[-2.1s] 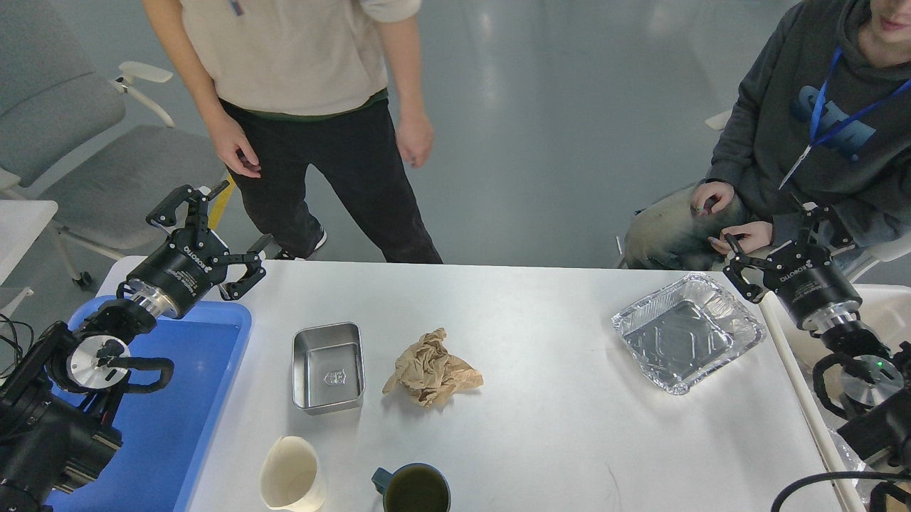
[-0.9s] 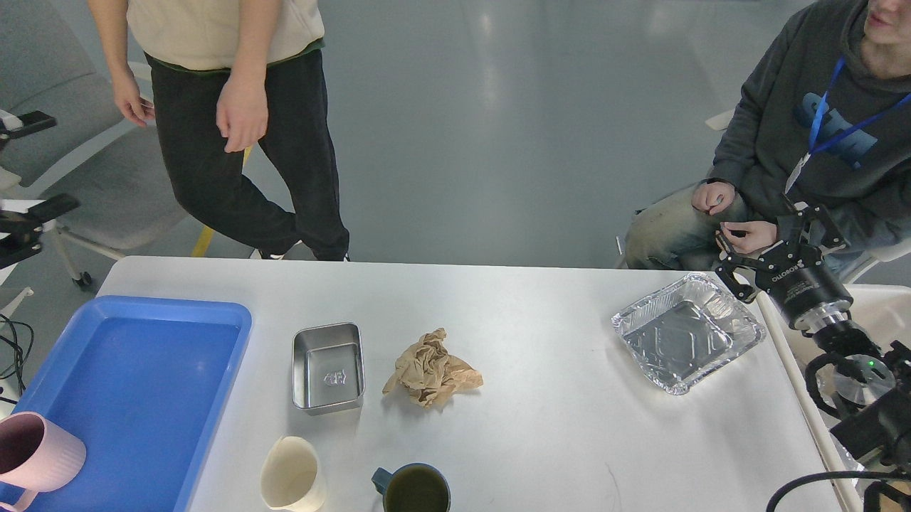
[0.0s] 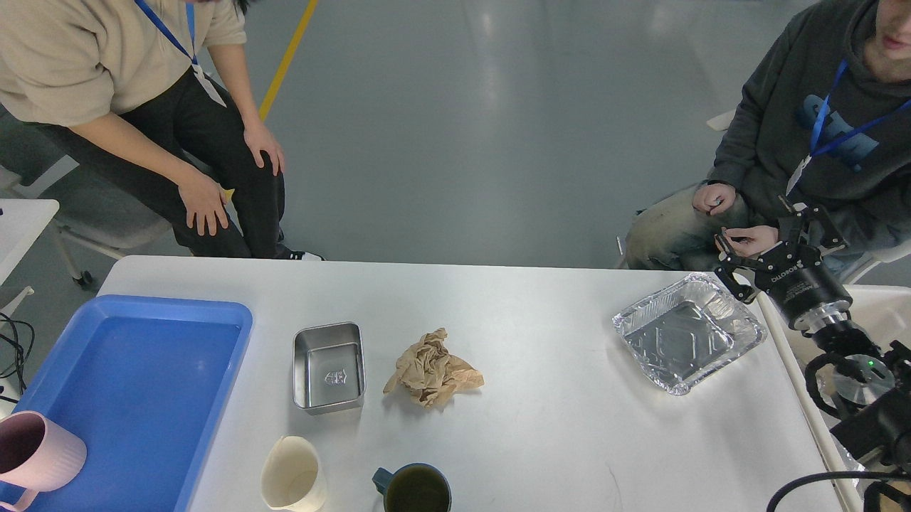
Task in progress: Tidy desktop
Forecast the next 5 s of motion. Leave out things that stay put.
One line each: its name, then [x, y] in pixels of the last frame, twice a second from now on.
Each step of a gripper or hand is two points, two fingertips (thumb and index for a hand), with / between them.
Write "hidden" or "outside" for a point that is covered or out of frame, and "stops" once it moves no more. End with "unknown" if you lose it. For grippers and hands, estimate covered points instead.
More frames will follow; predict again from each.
hand of person in beige top on the left: [228, 198]/[226, 226] [221, 185]/[230, 203] [150, 163]/[156, 178] [120, 171]/[127, 187] [109, 170]/[115, 182] [103, 179]/[105, 189] [101, 172]/[104, 181] [116, 171]/[117, 184] [155, 183]/[158, 200] [188, 203]/[188, 215] [192, 185]/[194, 196]
hand of person in beige top on the right: [260, 165]/[276, 175] [249, 167]/[266, 174] [195, 130]/[213, 135] [151, 136]/[169, 139] [125, 134]/[143, 138] [127, 136]/[144, 139] [139, 133]/[153, 138] [165, 124]/[179, 129] [195, 125]/[211, 130] stops
hand of person in dark hoodie on the left: [713, 212]/[703, 210] [713, 213]/[703, 211] [713, 214]/[703, 212] [715, 213]/[703, 214] [722, 223]/[713, 223] [732, 224]/[725, 229] [726, 226]/[720, 232] [734, 218]/[727, 232] stops
robot's left gripper: outside [64, 55]/[94, 124] [91, 21]/[118, 89] [106, 14]/[145, 80] [78, 16]/[107, 84] outside/[44, 30] [10, 91]/[26, 154] outside outside [82, 176]/[48, 211] [123, 185]/[87, 211]
robot's right gripper: [773, 191]/[718, 229] [771, 194]/[717, 232] [771, 195]/[717, 233] [766, 197]/[713, 235] [767, 196]/[714, 234] [773, 198]/[721, 237] [784, 198]/[731, 238] [766, 204]/[714, 243] stops

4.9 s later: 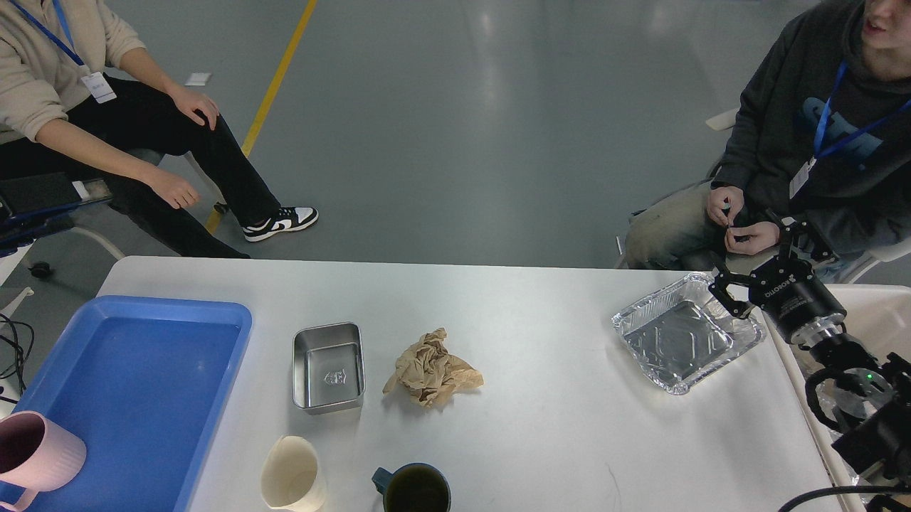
hand of person in beige top on the left: [194, 191]/[196, 202] [182, 152]/[182, 162] [174, 143]/[181, 150] [177, 106]/[173, 127] [211, 45]/[228, 62] [214, 20]/[236, 24] outside [123, 0]/[129, 0] [141, 5]/[147, 3] [180, 90]/[191, 102] [170, 104]/[182, 129]
hand of person in beige top on the right: [201, 122]/[215, 128] [201, 119]/[214, 124] [208, 123]/[220, 128] [152, 93]/[162, 136] [199, 65]/[212, 82] [199, 20]/[232, 30] outside outside [150, 3]/[157, 4] [205, 117]/[209, 135] [168, 124]/[167, 152]
hand of person in dark hoodie on the left: [730, 218]/[726, 225] [735, 220]/[725, 229] [721, 218]/[715, 222] [733, 219]/[724, 226] [723, 215]/[716, 219] [710, 203]/[705, 209] [708, 200]/[701, 203] [723, 196]/[716, 202] [716, 196]/[709, 201] [712, 199]/[705, 204] [714, 192]/[709, 198]
hand of person in dark hoodie on the right: [732, 232]/[729, 242] [732, 229]/[725, 236] [736, 236]/[732, 243] [733, 228]/[727, 238] [726, 229]/[723, 239] [720, 212]/[714, 221] [723, 202]/[716, 212] [713, 215]/[707, 223] [714, 209]/[707, 217] [711, 208]/[701, 212] [716, 208]/[708, 212]
robot's left gripper: [114, 183]/[77, 210] [122, 148]/[78, 177] [87, 125]/[40, 157] [104, 127]/[59, 161] [148, 210]/[102, 246] [283, 262]/[234, 284] [378, 390]/[323, 388] [409, 440]/[354, 428] [421, 462]/[366, 444] [414, 490]/[363, 466] [420, 485]/[386, 468]
robot's right gripper: [760, 206]/[709, 245] [753, 199]/[701, 239] [745, 202]/[693, 242] [743, 205]/[690, 246] [745, 208]/[692, 248] [743, 208]/[690, 249] [741, 209]/[689, 250] [737, 212]/[686, 253] [738, 215]/[687, 256] stops

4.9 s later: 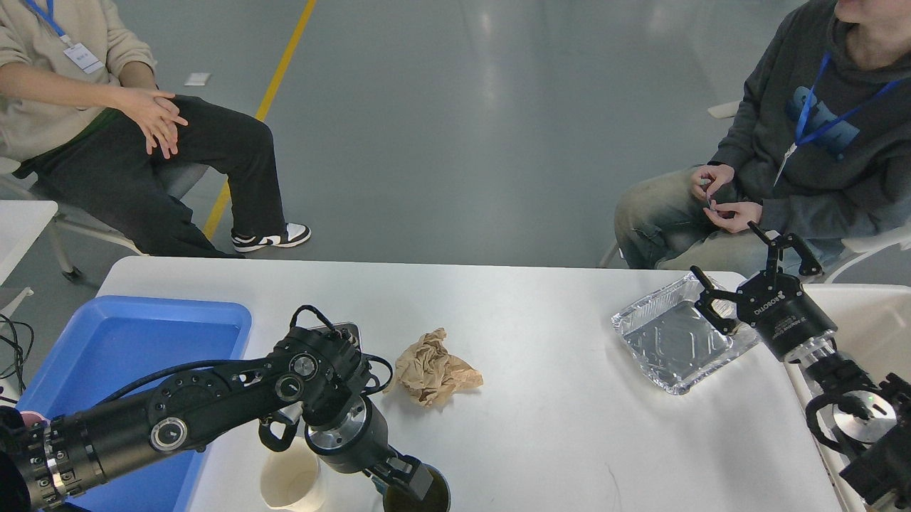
teal mug: [414, 491] [421, 492] [429, 437] [437, 381] [388, 273] [196, 208] [99, 238] [114, 330] [143, 385] [124, 450] [131, 462]
hand of person in beige top on the left: [174, 95]/[186, 122] [160, 135]/[165, 151] [159, 135]/[165, 151] [159, 135]/[165, 151] [148, 144]/[148, 161] [154, 140]/[156, 156] [159, 135]/[166, 151] stops
hand of person in dark hoodie on the left: [709, 193]/[705, 201] [730, 185]/[724, 191] [728, 181]/[721, 189] [727, 178]/[717, 188] [709, 179]/[700, 183] [712, 179]/[702, 182] [716, 178]/[706, 183] [714, 180]/[704, 185] [715, 181]/[706, 185] [722, 185]/[713, 189] [715, 182]/[710, 192]
hand of person in dark hoodie on the right: [715, 206]/[706, 212] [723, 212]/[716, 213] [722, 197]/[714, 202] [721, 181]/[711, 190] [728, 185]/[716, 189] [725, 193]/[715, 199] [721, 196]/[714, 204] [720, 197]/[711, 205] [718, 186]/[709, 196] [723, 192]/[715, 201] [720, 198]/[713, 206]
robot's left gripper: [416, 487]/[382, 470] [408, 482]/[386, 470] [386, 470]/[385, 470] [404, 398]/[402, 397] [403, 236]/[399, 236] [131, 209]/[129, 211] [54, 272]/[53, 274] [63, 362]/[61, 364] [96, 401]/[92, 403] [72, 464]/[67, 467] [106, 456]/[44, 487]
robot's right gripper: [742, 218]/[691, 259] [743, 218]/[692, 259] [744, 218]/[693, 259] [743, 216]/[692, 256] [744, 216]/[693, 257] [738, 220]/[689, 262] [726, 224]/[680, 267] stops

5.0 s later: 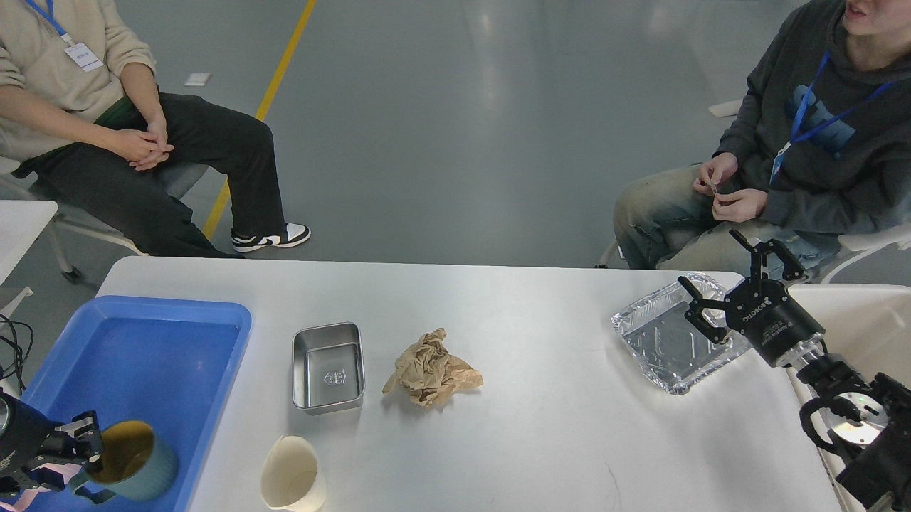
hand of person in beige top on the left: [159, 135]/[165, 151] [159, 135]/[165, 151] [157, 136]/[163, 152] [158, 135]/[163, 151] [159, 135]/[166, 151] [159, 134]/[167, 150] [163, 130]/[176, 146] [191, 102]/[203, 136] [196, 104]/[200, 136] outside outside
hand of person in beige top on the right: [165, 137]/[172, 148] [165, 137]/[172, 148] [163, 137]/[171, 148] [163, 137]/[172, 148] [166, 137]/[175, 147] [166, 136]/[175, 146] [166, 136]/[173, 153] outside [148, 105]/[139, 118] outside outside
robot's left gripper: [106, 456]/[45, 487] [113, 420]/[47, 462] [92, 198]/[46, 250] [69, 39]/[55, 100] outside/[52, 27] [113, 48]/[108, 81] [38, 21]/[69, 87] [21, 24]/[73, 92] outside [63, 143]/[37, 201] [99, 222]/[62, 270]

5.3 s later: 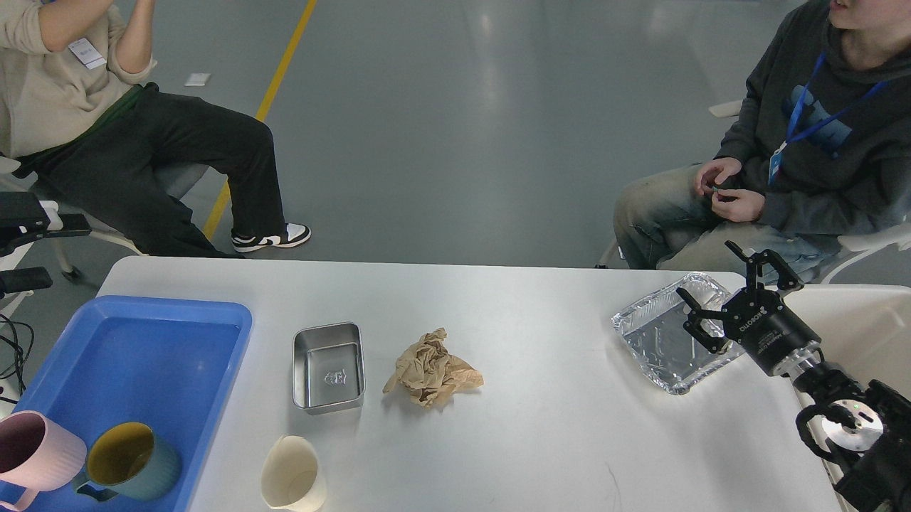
small steel container: [329, 368] [329, 368] [329, 368] [329, 368] [329, 368] [328, 368] [319, 368] [234, 274] [147, 175] [94, 171] [91, 303]
robot's left gripper: [91, 224]/[54, 273] [79, 221]/[42, 271] [89, 246]/[54, 295] [135, 290]/[101, 339] [251, 313]/[211, 344] [301, 363]/[274, 375] [293, 373]/[289, 374] [273, 348]/[273, 348] [132, 109]/[132, 109] outside [60, 316]/[60, 316]

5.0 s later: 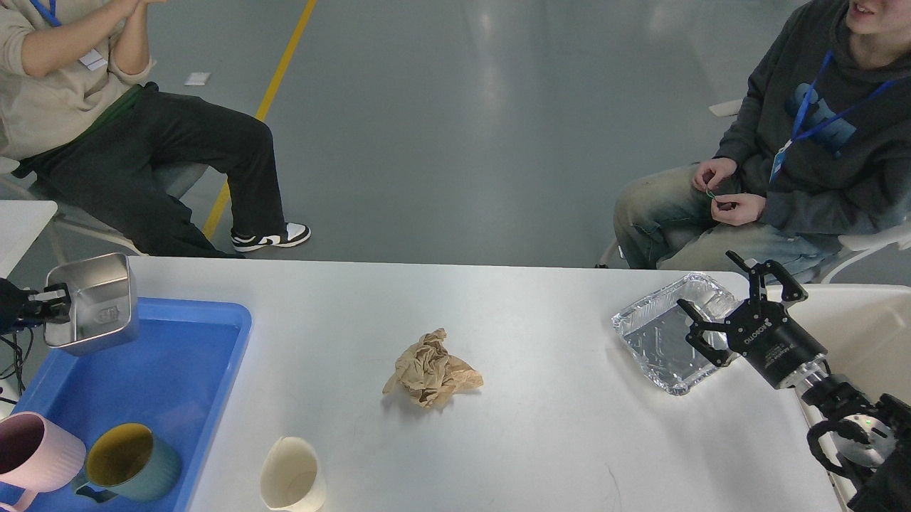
small steel container: [91, 303] [119, 339] [138, 357] stops
hand of person in beige top on the left: [137, 0]/[164, 0] [138, 0]/[166, 0] [147, 0]/[178, 0] [171, 0]/[206, 0] outside outside outside outside outside [153, 26]/[169, 35] [177, 64]/[202, 85]
hand of person in beige top on the right: outside outside outside [197, 8]/[218, 1] [211, 1]/[242, 3] [211, 0]/[242, 3] [221, 9]/[235, 7] outside outside outside [204, 77]/[222, 102]
hand of person in dark hoodie on the left: [710, 186]/[703, 189] [710, 186]/[703, 189] [710, 186]/[702, 189] [708, 185]/[700, 189] [722, 186]/[703, 192] [719, 188]/[709, 193] [707, 176]/[700, 181] [697, 169]/[689, 174] [697, 171]/[689, 175] [700, 174]/[693, 178] [706, 179]/[699, 183]
hand of person in dark hoodie on the right: [717, 199]/[712, 208] [717, 199]/[711, 208] [717, 199]/[710, 208] [715, 199]/[708, 208] [722, 193]/[715, 202] [719, 193]/[712, 203] [707, 182]/[700, 192] [697, 174]/[689, 185] [697, 177]/[690, 187] [701, 181]/[693, 191] [706, 186]/[699, 196]
robot's left gripper: [60, 315]/[60, 315] [93, 356]/[90, 357] [110, 365]/[87, 375] [119, 288]/[75, 323] [67, 171]/[58, 224] [171, 101]/[192, 155] [273, 188]/[306, 235] [315, 214]/[351, 258] [333, 215]/[370, 259] [336, 221]/[375, 263] [317, 225]/[357, 265]
robot's right gripper: [721, 248]/[677, 292] [722, 255]/[678, 298] [725, 258]/[682, 301] [723, 255]/[679, 298] [720, 253]/[676, 297] [721, 250]/[677, 294] [734, 235]/[688, 278] [744, 222]/[696, 264] [853, 218]/[825, 278] outside outside

